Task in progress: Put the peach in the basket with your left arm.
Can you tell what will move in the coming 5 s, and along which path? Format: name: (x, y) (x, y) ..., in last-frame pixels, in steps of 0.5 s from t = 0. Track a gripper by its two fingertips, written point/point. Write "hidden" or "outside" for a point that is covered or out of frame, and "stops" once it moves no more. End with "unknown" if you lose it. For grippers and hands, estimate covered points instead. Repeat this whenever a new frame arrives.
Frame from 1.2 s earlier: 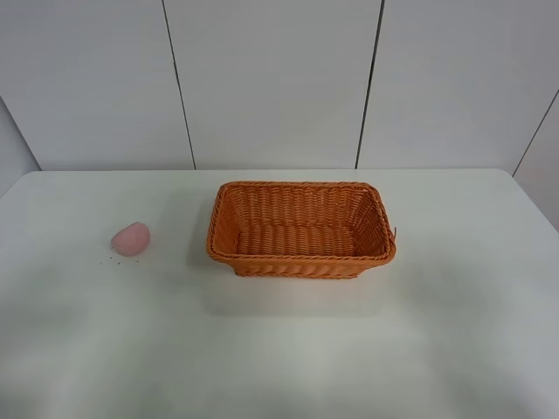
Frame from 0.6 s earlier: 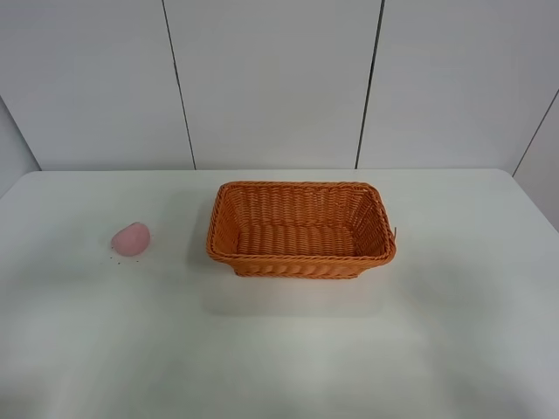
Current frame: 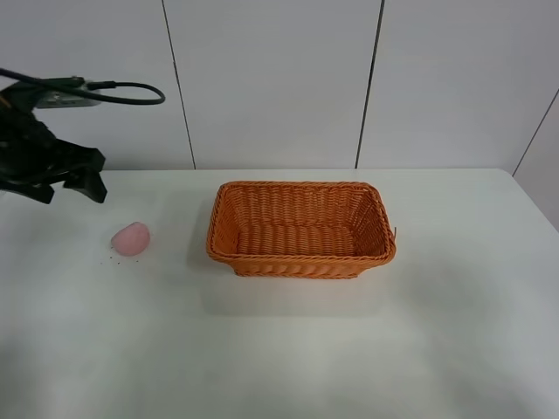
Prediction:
pink peach: (131, 239) (131, 239) (128, 241) (118, 209) (109, 174) (208, 180) (273, 202) (280, 224) (279, 232) stops
black robot gripper: (48, 203)/(101, 203) (108, 218)/(148, 218) (107, 241)/(146, 240) (103, 205)/(127, 209) (99, 169)/(112, 177) (199, 175)/(210, 184) (265, 198)/(275, 206) (264, 210)/(293, 222) (233, 180)/(274, 189) (164, 166)/(206, 169) (89, 169)/(131, 167)

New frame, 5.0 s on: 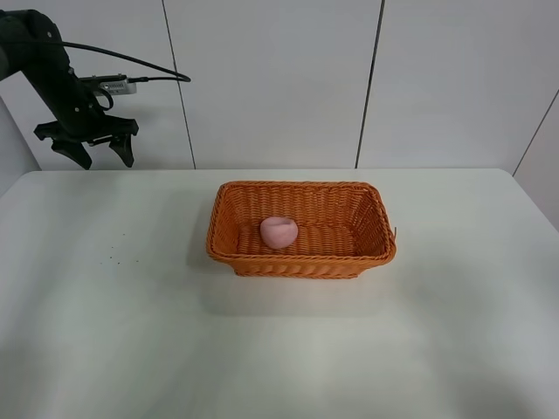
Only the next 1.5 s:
black robot gripper: (88, 169)/(130, 167) (66, 169)/(113, 165) (14, 222)/(45, 219) outside

